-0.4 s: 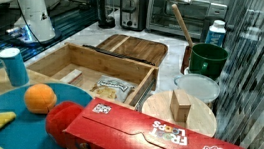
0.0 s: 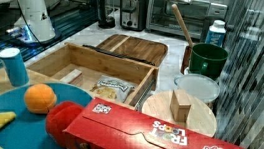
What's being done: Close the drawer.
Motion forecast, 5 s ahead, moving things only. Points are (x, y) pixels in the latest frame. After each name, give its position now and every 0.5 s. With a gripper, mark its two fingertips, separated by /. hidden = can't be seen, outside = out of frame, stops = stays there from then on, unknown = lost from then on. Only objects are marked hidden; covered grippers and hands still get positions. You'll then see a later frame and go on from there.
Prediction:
wooden drawer with black handle: (97, 77) (97, 77) (97, 77) (97, 77) (97, 77) (97, 77) (96, 77) (94, 79) (86, 88) (77, 96) (67, 105)
black robot gripper: outside outside outside outside outside (133, 48)/(135, 48) (127, 53)/(129, 53) (121, 58)/(124, 59) (116, 66)/(119, 66) (112, 73)/(115, 74) (104, 81)/(107, 82)

